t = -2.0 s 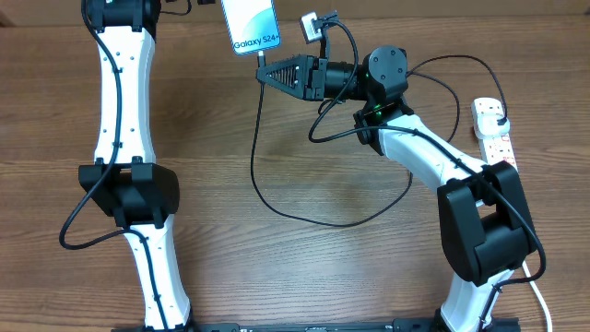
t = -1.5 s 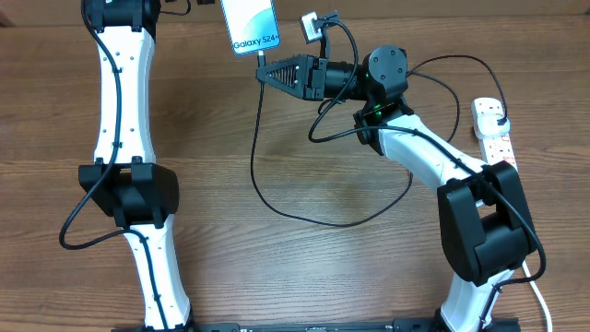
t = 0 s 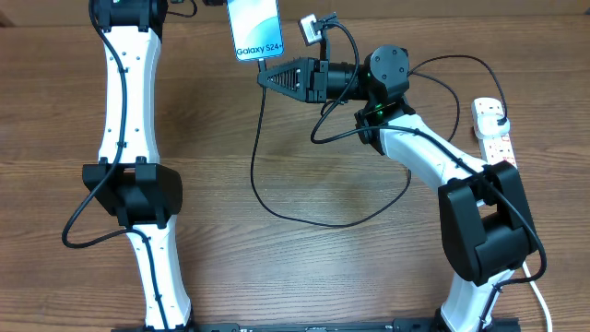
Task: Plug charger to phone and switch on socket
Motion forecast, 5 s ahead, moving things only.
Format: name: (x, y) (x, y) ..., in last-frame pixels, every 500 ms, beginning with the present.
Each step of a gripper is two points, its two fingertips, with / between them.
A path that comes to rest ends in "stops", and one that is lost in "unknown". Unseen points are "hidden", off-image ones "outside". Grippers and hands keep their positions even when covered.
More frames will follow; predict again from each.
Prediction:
Galaxy smartphone: (254, 15) (254, 19) (253, 21) (247, 23) (235, 20) (252, 33) (274, 52) (287, 83) (300, 100) (304, 104) (303, 107)
black charging cable: (372, 141) (372, 141) (372, 142) (371, 142) (369, 141) (372, 145) (375, 149) (379, 158) (383, 164) stops
robot's left gripper: outside outside outside outside outside outside (287, 28)/(287, 28) (301, 66)/(302, 66) (315, 83)/(315, 83) (318, 88)/(318, 88) (315, 89)/(315, 89)
robot's right gripper: (263, 77)/(263, 77) (263, 82)/(263, 82) (266, 75)/(265, 74) (270, 79)/(267, 74) (291, 87)/(302, 103) (311, 118)/(337, 130) (343, 106)/(370, 119) (357, 103)/(384, 116) stops

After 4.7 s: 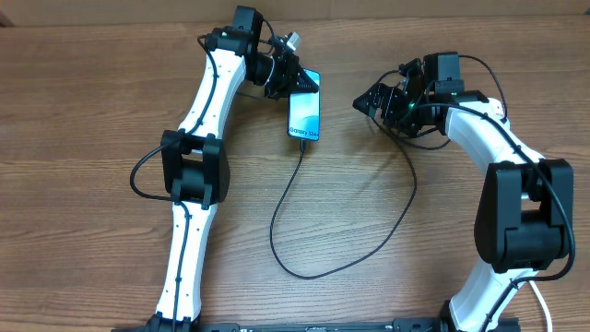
Galaxy smartphone: (304, 105) (303, 108) (302, 117) (302, 125) (304, 127) (306, 127) (306, 127) (305, 127) (305, 129) stops
robot's left gripper: (317, 88)/(317, 88) (314, 89)/(314, 89) (312, 108)/(312, 108) (311, 109)/(311, 109) (315, 112)/(315, 112) (314, 112)/(315, 111) (312, 113)/(316, 111) (312, 114)/(317, 110) (312, 114)/(318, 110) (307, 119)/(320, 110) (300, 122)/(328, 101)

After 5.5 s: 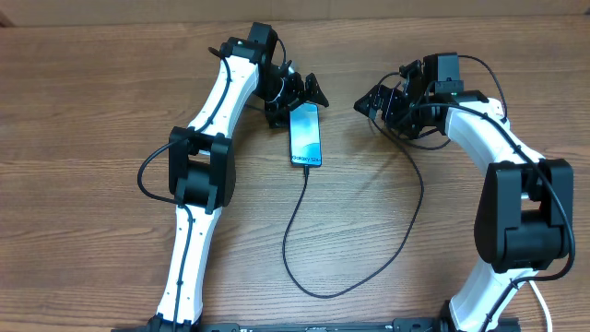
robot's left gripper: (296, 125)/(325, 104) (292, 129)/(322, 107) (288, 131)/(319, 110) (241, 106)/(283, 99) (217, 69)/(266, 62) stops
robot's right gripper: (358, 106)/(386, 120) (358, 107)/(386, 120) (358, 107)/(386, 121) (358, 107)/(386, 121) (358, 107)/(387, 121) (358, 107)/(387, 121) (359, 107)/(388, 121) (359, 112)/(390, 126) (374, 78)/(410, 91) (414, 62)/(451, 81) (475, 56)/(507, 81)

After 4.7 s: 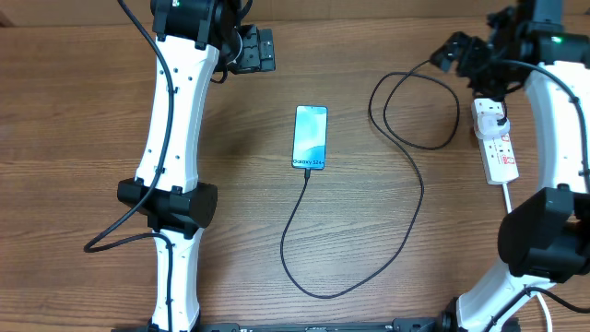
robot's right gripper: (435, 60)/(470, 82) (507, 59)/(536, 86) (517, 74)/(551, 98) (504, 97)/(537, 120) (498, 106)/(531, 129) (487, 114)/(519, 136) (478, 110)/(508, 130) (478, 110)/(509, 130) (476, 115)/(506, 134) stops

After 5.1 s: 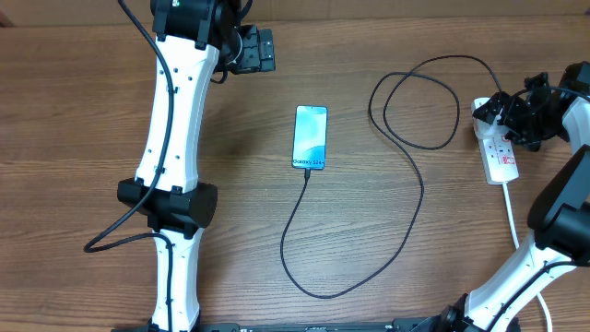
robot's right gripper: (475, 114)/(505, 134) (475, 114)/(505, 133) (475, 114)/(504, 133) (475, 117)/(506, 136) (475, 117)/(506, 137) (470, 118)/(501, 136) (471, 117)/(502, 136) (475, 116)/(507, 138) (497, 100)/(533, 125) stops

